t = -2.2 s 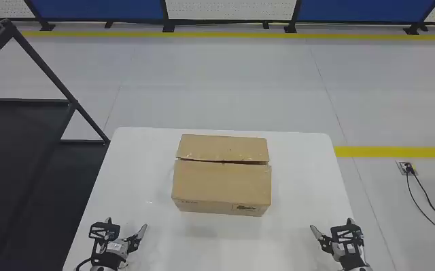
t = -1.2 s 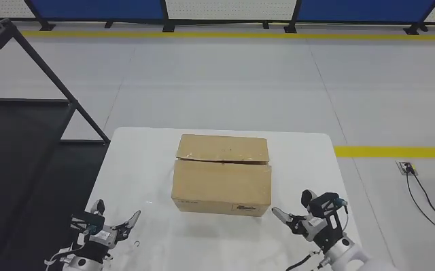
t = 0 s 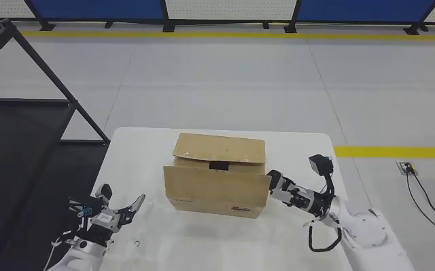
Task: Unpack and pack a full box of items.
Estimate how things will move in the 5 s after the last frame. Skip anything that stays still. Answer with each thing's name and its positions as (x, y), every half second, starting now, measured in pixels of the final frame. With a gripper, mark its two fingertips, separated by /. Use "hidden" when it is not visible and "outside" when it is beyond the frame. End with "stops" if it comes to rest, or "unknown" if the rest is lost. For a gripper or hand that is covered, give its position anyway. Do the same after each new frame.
robot's left gripper: (103, 185)/(146, 197) (112, 184)/(152, 199) (131, 190)/(167, 214) (140, 190)/(174, 213) (151, 189)/(183, 215) (158, 189)/(190, 216) (154, 190)/(187, 216) (107, 185)/(145, 199) (86, 191)/(124, 196) (83, 197)/(120, 200) (83, 197)/(120, 200)
robot's right gripper: (273, 195)/(266, 176) (271, 245)/(259, 206) (262, 259)/(258, 222) (267, 259)/(260, 220) (284, 252)/(270, 211) (284, 249)/(273, 210) (276, 207)/(268, 195) (273, 191)/(264, 189) (256, 155)/(253, 169) (255, 138)/(247, 152) (255, 127)/(247, 147)

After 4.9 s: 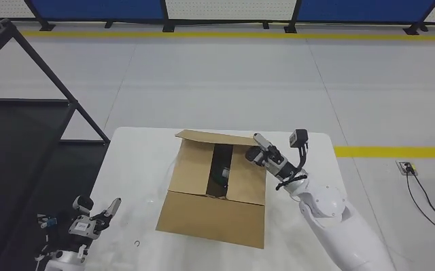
brown cardboard box: (220, 175) (220, 175) (220, 175) (219, 176) (216, 183) (213, 190) stops
small white bottle: (237, 178) (237, 178) (237, 178) (237, 179) (235, 186) (233, 194) stops
robot's left gripper: (83, 197)/(120, 200) (83, 197)/(120, 200) (83, 197)/(120, 200) (83, 197)/(120, 200) (83, 197)/(120, 200) (83, 197)/(120, 200) (68, 194)/(107, 194) (71, 193)/(111, 196) (82, 195)/(120, 202) (81, 199)/(118, 206) (80, 198)/(118, 205)
robot's right gripper: (256, 134)/(248, 151) (265, 99)/(259, 123) (244, 96)/(252, 121) (227, 104)/(244, 127) (218, 116)/(237, 136) (214, 120)/(230, 137) (203, 142)/(215, 154) (199, 154)/(216, 164) (185, 155)/(199, 167) (152, 149)/(170, 159) (146, 153)/(164, 163)

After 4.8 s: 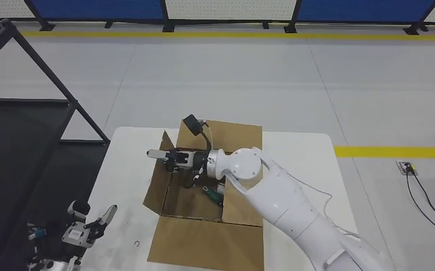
robot's left gripper: (79, 201)/(116, 207) (79, 194)/(116, 204) (94, 190)/(132, 199) (99, 194)/(137, 202) (92, 197)/(131, 203) (73, 187)/(114, 192) (95, 168)/(139, 193) (159, 170)/(196, 200) (190, 182)/(216, 198) (211, 189)/(238, 192) (225, 189)/(248, 188)
robot's right gripper: (148, 153)/(168, 162) (131, 160)/(153, 169) (129, 159)/(148, 166) (139, 151)/(155, 154) (146, 152)/(163, 155) (157, 153)/(174, 157) (205, 168)/(216, 164) (241, 177)/(248, 175) (257, 189)/(260, 181) (288, 208)/(285, 197) (286, 212)/(282, 198)

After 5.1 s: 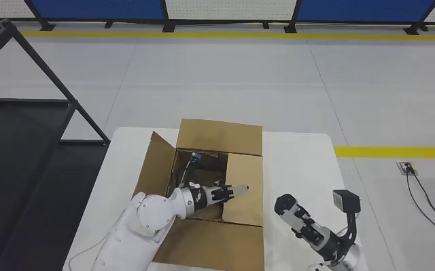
robot's left gripper: (226, 187)/(248, 187) (234, 177)/(254, 184) (263, 172)/(290, 183) (276, 175)/(307, 186) (261, 167)/(290, 180) (194, 165)/(221, 174) (154, 177)/(176, 179) (140, 185)/(158, 188) (134, 188)/(150, 191) (128, 192)/(136, 198) (118, 195)/(123, 199)
robot's right gripper: (283, 217)/(279, 199) (271, 244)/(260, 212) (278, 248)/(266, 216) (285, 248)/(278, 218) (287, 207)/(295, 202) (290, 183)/(297, 189) (275, 179)/(287, 188) (271, 180)/(288, 196) (263, 179)/(280, 193) (199, 184)/(233, 179) (182, 187)/(220, 178)

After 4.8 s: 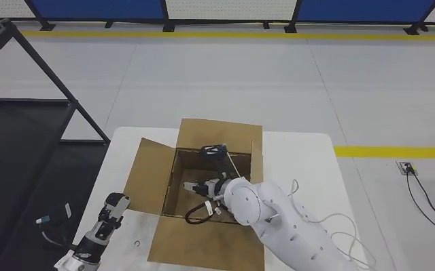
robot's left gripper: (120, 195)/(126, 199) (120, 194)/(126, 198) (129, 190)/(138, 196) (131, 188)/(140, 193) (128, 187)/(138, 191) (128, 186)/(136, 190) (126, 187)/(134, 191) (120, 189)/(126, 193) stops
robot's right gripper: (182, 187)/(220, 178) (182, 186)/(221, 177) (208, 186)/(254, 175) (255, 177)/(294, 185) (256, 175)/(288, 184) (245, 175)/(275, 179) (196, 192)/(232, 169) (194, 190)/(225, 163) (210, 197)/(239, 173) (218, 200)/(240, 170) (230, 200)/(239, 183)

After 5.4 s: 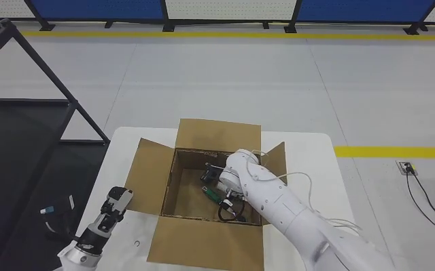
small white bottle: (232, 192) (215, 192) (225, 187) (274, 171) (315, 173) (323, 189) (321, 201) (320, 203) stops
robot's left gripper: (122, 189)/(130, 193) (128, 187)/(136, 191) (133, 187)/(141, 192) (139, 187)/(147, 192) (144, 186)/(154, 192) (148, 185)/(159, 189) (148, 184)/(160, 188) (146, 185)/(158, 189) (144, 185)/(155, 190) (138, 187)/(148, 193) (123, 190)/(129, 193)
robot's right gripper: (232, 198)/(237, 189) (218, 196)/(221, 188) (210, 195)/(216, 185) (264, 171)/(276, 166) (312, 179)/(324, 179) (317, 198)/(327, 198) (315, 207)/(325, 207) (310, 206)/(329, 208) (307, 184)/(339, 189) (264, 161)/(311, 154) (191, 193)/(226, 160)

